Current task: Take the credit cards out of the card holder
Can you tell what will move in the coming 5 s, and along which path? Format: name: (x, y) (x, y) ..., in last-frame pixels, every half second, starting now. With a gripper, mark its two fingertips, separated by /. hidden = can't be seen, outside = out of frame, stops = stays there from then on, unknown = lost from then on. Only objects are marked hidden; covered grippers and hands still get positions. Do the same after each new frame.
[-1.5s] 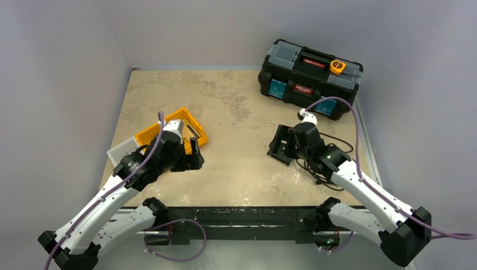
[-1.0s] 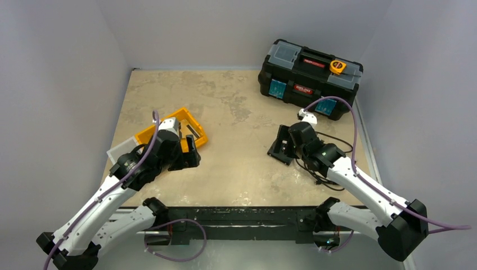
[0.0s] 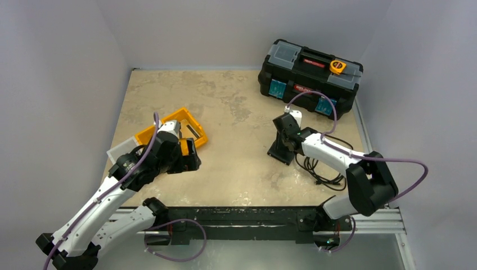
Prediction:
black card holder: (282, 151) (280, 155) (278, 159) (257, 175) (236, 185) (237, 184) (238, 183) (238, 183) (236, 177) (234, 175) (233, 173)
robot's left gripper: (177, 164)/(200, 161) (178, 165)/(202, 163) (183, 168)/(205, 166) (204, 176)/(219, 174) (231, 175)/(233, 174) (227, 181)/(227, 181) (228, 181)/(228, 180) (228, 180)/(228, 180) (225, 172)/(225, 172) stops
robot's right gripper: (280, 146)/(289, 147) (281, 146)/(287, 146) (282, 150)/(284, 150) (256, 172)/(258, 173) (237, 179)/(238, 180) (239, 178)/(240, 179) (243, 180)/(244, 180) (239, 170)/(248, 168) (237, 180)/(246, 173) (236, 174)/(244, 167) (234, 171)/(236, 169)

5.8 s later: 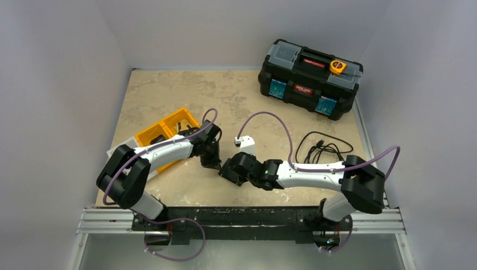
black card holder: (234, 172) (234, 172) (230, 176) (227, 180) (227, 180) (227, 180) (227, 180) (227, 180) (226, 180) (221, 183) (225, 183)
robot's left gripper: (220, 168)/(220, 168) (214, 176)/(214, 176) (215, 179)/(216, 179) (213, 176)/(214, 175) (222, 182)/(222, 182) (222, 182)/(222, 182) (222, 182)/(222, 182) (222, 182)/(222, 182) (216, 180)/(217, 179) (203, 176)/(208, 174) (205, 178)/(209, 177)
robot's right gripper: (240, 169)/(241, 169) (250, 157)/(253, 157) (240, 175)/(242, 175) (238, 178)/(243, 177) (228, 181)/(235, 179) (229, 180)/(237, 178) (231, 178)/(233, 177) (236, 175)/(237, 175) (241, 170)/(242, 170) (224, 167)/(225, 167) (255, 172)/(257, 172)

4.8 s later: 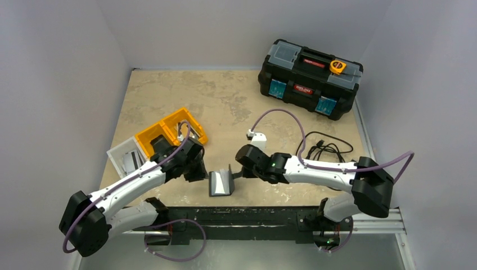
black card holder: (221, 183) (232, 182) stops
robot's left gripper: (203, 177)/(207, 176) (210, 181)/(213, 180) (215, 185)/(220, 184) (220, 186)/(223, 185) (226, 183)/(226, 183) (237, 180)/(239, 180) (243, 180)/(249, 180) (234, 170)/(241, 169) (202, 174)/(208, 172) (197, 177)/(204, 175) (201, 179)/(207, 177)
robot's right gripper: (243, 169)/(244, 169) (257, 176)/(259, 176) (257, 175)/(259, 176) (257, 175)/(259, 175) (252, 174)/(257, 174) (252, 168)/(262, 168) (254, 167)/(265, 167) (239, 169)/(248, 168) (217, 178)/(229, 175) (221, 182)/(233, 178) (224, 182)/(230, 181)

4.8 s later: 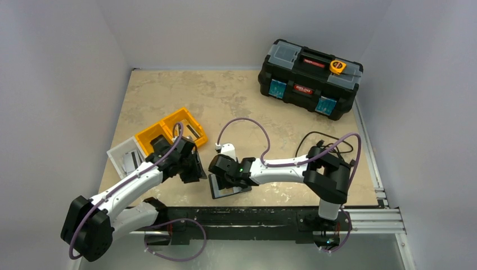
robot's left gripper: (199, 179)/(206, 177) (208, 182)/(212, 180) (212, 184)/(217, 184) (216, 185)/(219, 184) (214, 185)/(219, 184) (214, 185)/(218, 184) (215, 185)/(220, 184) (219, 183)/(220, 183) (223, 182)/(230, 181) (233, 181)/(242, 180) (223, 178)/(228, 177)
robot's right gripper: (221, 183)/(231, 180) (228, 181)/(229, 181) (228, 181)/(229, 181) (226, 182)/(227, 182) (226, 182)/(227, 182) (226, 182)/(227, 182) (226, 182)/(227, 182) (228, 182)/(232, 182) (234, 177)/(241, 177) (247, 177)/(253, 177) (235, 177)/(238, 177)

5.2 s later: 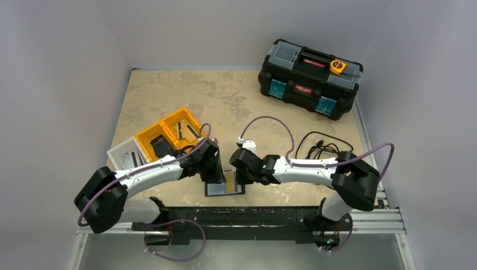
gold credit card: (231, 182) (231, 182) (230, 182) (229, 182) (226, 181) (216, 170) (206, 160) (195, 148) (191, 138) (189, 133) (188, 134)
robot's left gripper: (222, 181)/(225, 180) (223, 182)/(227, 181) (225, 182)/(230, 181) (225, 181)/(226, 181) (222, 181)/(222, 180) (214, 182)/(214, 181) (207, 176)/(208, 176) (192, 147)/(192, 146) (183, 124)/(183, 123) (188, 123)/(188, 123) (182, 125)/(189, 121)
robot's right gripper: (237, 179)/(238, 179) (240, 182)/(242, 182) (239, 182)/(240, 182) (238, 182)/(239, 182) (238, 181)/(239, 181) (238, 181)/(239, 181) (237, 180)/(239, 180) (218, 160)/(238, 158) (228, 162)/(249, 159) (234, 164)/(254, 162) (233, 166)/(254, 163)

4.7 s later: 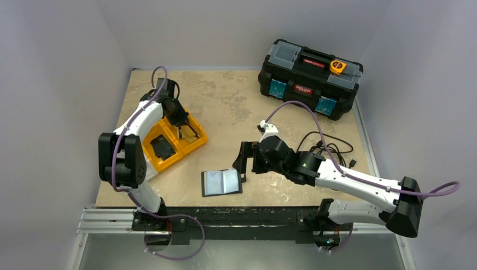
robot's left gripper: (187, 123)/(189, 122) (178, 129)/(190, 121) (182, 160)/(196, 154) (184, 174)/(197, 169) (185, 178)/(198, 172) (197, 182)/(203, 180) (207, 182)/(210, 181) (207, 181)/(208, 180) (211, 179)/(212, 179) (225, 179)/(227, 179) (220, 173)/(223, 172)
robot's right gripper: (233, 164)/(254, 162) (230, 170)/(251, 167) (211, 185)/(232, 178) (210, 185)/(225, 180) (212, 185)/(220, 182) (220, 184)/(221, 183) (220, 184)/(221, 184) (222, 184)/(226, 183) (224, 181)/(229, 180) (231, 176)/(237, 175) (229, 179)/(235, 177)

